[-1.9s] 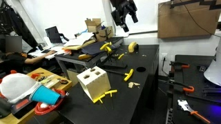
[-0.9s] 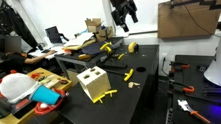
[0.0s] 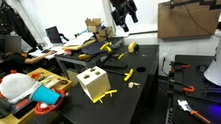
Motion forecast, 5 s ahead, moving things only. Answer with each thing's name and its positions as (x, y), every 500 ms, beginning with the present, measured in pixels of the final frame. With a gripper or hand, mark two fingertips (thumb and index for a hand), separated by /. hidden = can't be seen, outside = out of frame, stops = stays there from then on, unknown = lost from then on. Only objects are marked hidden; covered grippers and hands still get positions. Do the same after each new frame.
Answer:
human hand on the left: outside outside outside outside outside outside (30, 41)/(32, 42) (39, 50)/(41, 49) (23, 48)/(24, 46) outside outside
gripper: (135, 23)/(127, 31) (131, 27)/(122, 35) (118, 42)/(109, 49) (113, 54)/(104, 62) (110, 61)/(101, 70) (109, 69)/(100, 78) (103, 73)/(93, 81) (108, 74)/(98, 82) (106, 75)/(95, 84) (106, 78)/(95, 86) (103, 74)/(93, 83)

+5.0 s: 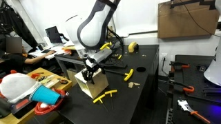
gripper: (103, 74)/(93, 83) (101, 71)/(92, 81) (99, 69)/(91, 79) (101, 67)/(96, 77) (103, 70)/(99, 81) (106, 77)/(103, 87) (107, 78)/(106, 89) (108, 79)/(108, 89) (108, 79)/(108, 90) (114, 84)/(114, 95) (116, 90)/(119, 101)

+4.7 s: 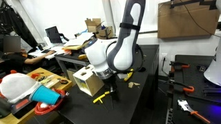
yellow T-handle hex key: (111, 95) (111, 95) (111, 95) (111, 95) (111, 95) (111, 95) (111, 99) (113, 96) (118, 85) (118, 70) (116, 54)
yellow T-handle hex key: (101, 101) (101, 101) (101, 101) (101, 101) (101, 101) (101, 101) (98, 104) stops
human hand on the right: (53, 51)/(56, 52) (53, 51)/(56, 52) (53, 51)/(56, 52) (52, 51)/(55, 52) (47, 51)/(50, 51) (42, 51)/(45, 50) (43, 50)/(46, 50) (44, 51)/(47, 50) (48, 50)/(51, 50) (53, 50)/(56, 51) (53, 51)/(56, 52)
human hand on the left: (23, 50)/(24, 49) (23, 50)/(24, 49) (23, 50)/(24, 49) (24, 50)/(25, 49) (30, 51)/(31, 50) (35, 52)/(37, 51) (38, 52)/(40, 51) (38, 52)/(41, 51) (39, 52)/(42, 51) (39, 52)/(42, 51) (37, 51)/(40, 50)
gripper: (115, 88)/(117, 99) (116, 89)/(119, 100) (116, 85)/(119, 95) (114, 84)/(117, 92) (112, 86)/(115, 95) (113, 89)/(116, 97) (114, 94)/(115, 96) (116, 92)/(116, 95) (122, 82)/(122, 85) (123, 67)/(122, 70) (121, 51)/(120, 54)

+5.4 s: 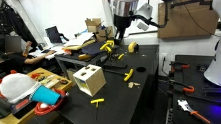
yellow T-handle hex key: (113, 45) (105, 43) (92, 46) (91, 53) (90, 60) (89, 65) (88, 68) (87, 68) (87, 67) (89, 62) (92, 58)
human hand on the left: (30, 42)/(32, 43) outside outside outside outside outside outside outside outside (2, 39)/(4, 39) (4, 39)/(6, 38)
gripper: (119, 43)/(118, 46) (113, 40)/(112, 42) (100, 43)/(98, 46) (92, 54)/(90, 57) (95, 64)/(92, 66) (96, 64)/(93, 65) (95, 67)/(92, 69) (94, 66)/(91, 68) (94, 66)/(91, 67) (95, 61)/(93, 62) (97, 56)/(95, 58)

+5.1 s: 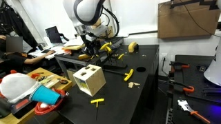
yellow T-handle hex key: (92, 58) (91, 61) (89, 64) (89, 67) (91, 68) (93, 68) (93, 68) (94, 69) stops
human hand on the left: (4, 39)/(6, 37) (17, 43)/(19, 42) (30, 48)/(32, 47) (40, 52)/(43, 51) stops
gripper: (98, 56)/(96, 58) (98, 60)/(96, 62) (96, 63)/(94, 65) (96, 65)/(93, 67) (99, 66)/(96, 67) (101, 66)/(98, 67) (100, 66)/(98, 68) (101, 67)/(97, 70) (103, 64)/(93, 70) (99, 54)/(88, 60) (99, 43)/(90, 48)

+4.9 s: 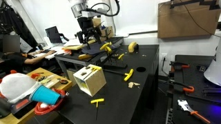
human hand on the right: (53, 51)/(56, 51) (53, 50)/(56, 51) (47, 51)/(50, 51) (42, 51)/(45, 51) (42, 51)/(45, 50) (43, 51)/(46, 50) (44, 50)/(47, 50) (48, 50)/(51, 49) (51, 51)/(54, 51) (47, 50)/(50, 50) (44, 50)/(47, 50)
gripper: (99, 44)/(89, 50) (97, 36)/(88, 41) (95, 39)/(84, 44) (97, 50)/(82, 55) (92, 61)/(78, 64) (90, 68)/(78, 68) (94, 71)/(82, 71) (97, 70)/(86, 70) stops

